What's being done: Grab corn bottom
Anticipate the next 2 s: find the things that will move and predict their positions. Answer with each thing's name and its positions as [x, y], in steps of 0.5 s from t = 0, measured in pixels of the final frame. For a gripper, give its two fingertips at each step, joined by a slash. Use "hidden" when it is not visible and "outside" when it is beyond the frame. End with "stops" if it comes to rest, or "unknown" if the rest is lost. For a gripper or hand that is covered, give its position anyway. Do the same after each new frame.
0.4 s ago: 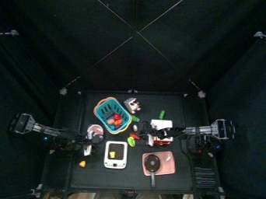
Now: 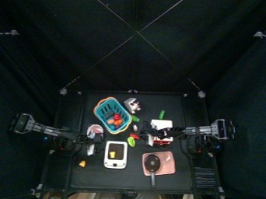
left gripper: [103, 147]/[101, 154] [114, 152]/[112, 159] [114, 152]/[112, 159] [115, 152]/[113, 158] [115, 152]/[113, 157]

